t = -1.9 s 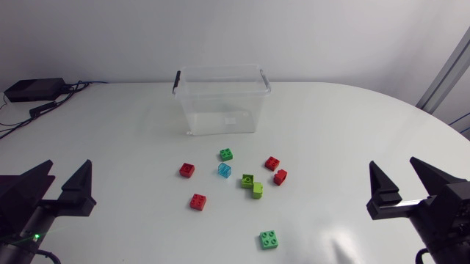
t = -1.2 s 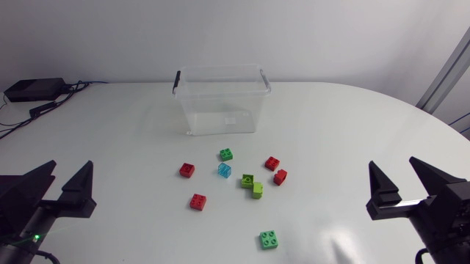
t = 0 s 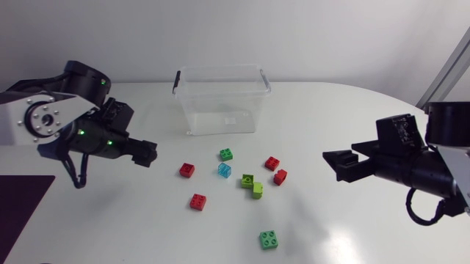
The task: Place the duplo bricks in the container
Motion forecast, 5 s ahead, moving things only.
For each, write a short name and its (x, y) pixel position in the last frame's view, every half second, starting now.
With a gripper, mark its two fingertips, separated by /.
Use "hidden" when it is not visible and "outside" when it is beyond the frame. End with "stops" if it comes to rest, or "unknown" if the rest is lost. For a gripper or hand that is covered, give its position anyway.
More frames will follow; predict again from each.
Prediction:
red duplo brick: (187, 170) (187, 170) (186, 164) (185, 157) (186, 147) (193, 124) (200, 101) (209, 90) (224, 124) stops
red duplo brick: (280, 177) (280, 177) (280, 177) (280, 177) (280, 174) (282, 160) (284, 147) (282, 128) (266, 93) (255, 90) (234, 118)
robot's left gripper: (130, 155)/(157, 163) (166, 162)/(187, 171) (176, 170)/(194, 179) (186, 174)/(194, 177) (182, 144)/(191, 148) (186, 101)/(195, 104) (197, 76)/(206, 79) (198, 78)/(214, 82) (182, 76)/(207, 83) (177, 147)/(200, 159) (182, 180)/(203, 196)
robot's right gripper: (321, 156)/(352, 148) (307, 175)/(332, 161) (298, 182)/(320, 165) (291, 185)/(309, 168) (280, 185)/(296, 169) (277, 183)/(284, 175) (286, 171)/(293, 164) (281, 131)/(289, 125) (264, 95)/(271, 90) (256, 80)/(264, 76) (244, 87)/(264, 77)

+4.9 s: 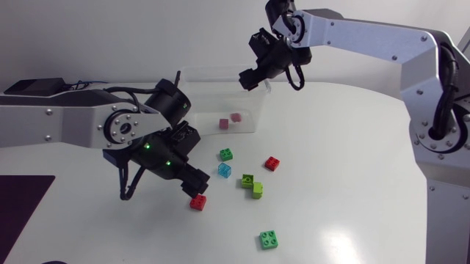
red duplo brick: (224, 124) (209, 124) (209, 124) (209, 124) (209, 124) (209, 124) (212, 124) (214, 124) (214, 124) (214, 124) hidden
red duplo brick: (236, 117) (217, 120) (217, 120) (217, 120) (217, 120) (217, 120) (221, 118) (225, 117) stops
red duplo brick: (198, 202) hidden (198, 203) hidden (196, 83) (201, 75) (202, 109) (204, 126) (206, 128) hidden hidden
red duplo brick: (272, 164) (272, 164) (272, 164) (272, 164) (272, 164) hidden hidden hidden (269, 78) (250, 106) (246, 116)
robot's left gripper: (182, 179)/(203, 196) (182, 202)/(201, 217) (192, 207)/(201, 213) (190, 176)/(199, 181) (189, 109)/(199, 112) (192, 71)/(201, 73) (189, 79)/(204, 81) (189, 79)/(212, 85) (198, 135)/(217, 151) (207, 160)/(225, 177) (218, 169)/(234, 186)
robot's right gripper: (244, 88)/(262, 79) (265, 100)/(291, 87) (273, 173)/(297, 153) (271, 192)/(293, 172) (266, 179)/(286, 163) (266, 172)/(284, 158) (269, 168)/(277, 162) (279, 129)/(286, 124) (267, 79)/(276, 75) (245, 81)/(263, 74) (267, 102)/(293, 90)

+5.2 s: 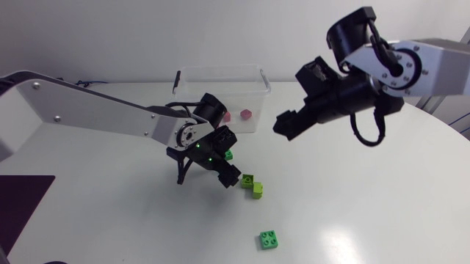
translucent blue duplo brick: hidden (224, 171) (222, 173) (222, 174) hidden hidden hidden hidden (207, 117) (206, 118) hidden
mint green duplo brick: (268, 239) (268, 239) (268, 239) (268, 239) (268, 239) (268, 239) (268, 239) (268, 239) (269, 233) (271, 202) (273, 139)
robot's left gripper: (219, 168)/(235, 185) (223, 166)/(234, 177) (219, 171)/(230, 181) (218, 176)/(224, 182) (215, 114)/(223, 119) (206, 63)/(214, 66) (205, 73)/(213, 75) (202, 75)/(211, 77) (194, 72)/(215, 77) (184, 56)/(210, 63) (198, 113)/(219, 126)
robot's right gripper: (273, 131)/(298, 117) (280, 172)/(305, 152) (280, 187)/(304, 165) (283, 197)/(306, 174) (271, 210)/(290, 186) (269, 224)/(287, 197) (276, 254)/(285, 218) (271, 261)/(275, 226) (273, 255)/(275, 236) (276, 226)/(279, 213) (277, 143)/(284, 135)

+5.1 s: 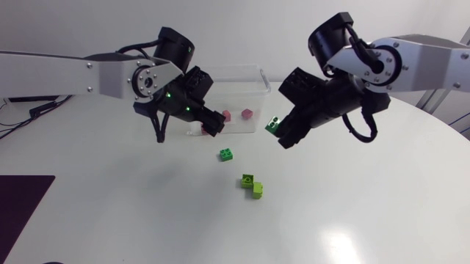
translucent blue duplo brick: hidden hidden hidden (206, 118) (206, 118) hidden hidden (206, 118) (206, 118) (203, 117) (196, 116)
mint green duplo brick: (274, 125) (268, 91) (257, 75) (247, 76) (246, 76) (242, 110) (238, 118) stops
green duplo brick: (226, 154) (226, 154) (226, 154) (226, 154) (226, 154) (231, 158) (227, 128) (221, 90) (220, 72) hidden (225, 126)
robot's left gripper: (202, 118)/(223, 132) (213, 141)/(231, 158) (217, 156)/(231, 173) (216, 154)/(229, 172) (219, 154)/(230, 169) (228, 162)/(231, 169) (222, 166)/(225, 173) (214, 102)/(219, 109) (210, 74)/(217, 78) (200, 76)/(215, 81) (185, 53)/(210, 62)
robot's right gripper: (277, 136)/(284, 129) (269, 101)/(277, 95) (258, 85)/(266, 80) (249, 83)/(256, 79) (247, 84)/(255, 80) (244, 89)/(260, 82) (257, 86)/(281, 74) (266, 161)/(286, 139) (269, 196)/(285, 170) (260, 204)/(271, 179) (254, 205)/(262, 182)

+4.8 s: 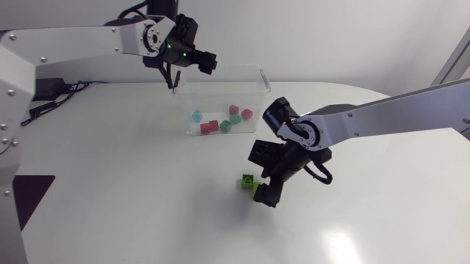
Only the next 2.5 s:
lime green duplo brick: (258, 190) (256, 194) (272, 184) (276, 118) (267, 98) (259, 81)
robot's left gripper: (192, 62)/(215, 70) (188, 68)/(213, 81) (208, 116)/(225, 137) (225, 156)/(234, 177) (235, 167)/(240, 189) (240, 172)/(243, 194)
robot's right gripper: (255, 203)/(264, 178) (255, 204)/(259, 190) (272, 190)/(276, 181) (275, 124)/(281, 117) (267, 94)/(274, 89) (258, 83)/(266, 79)

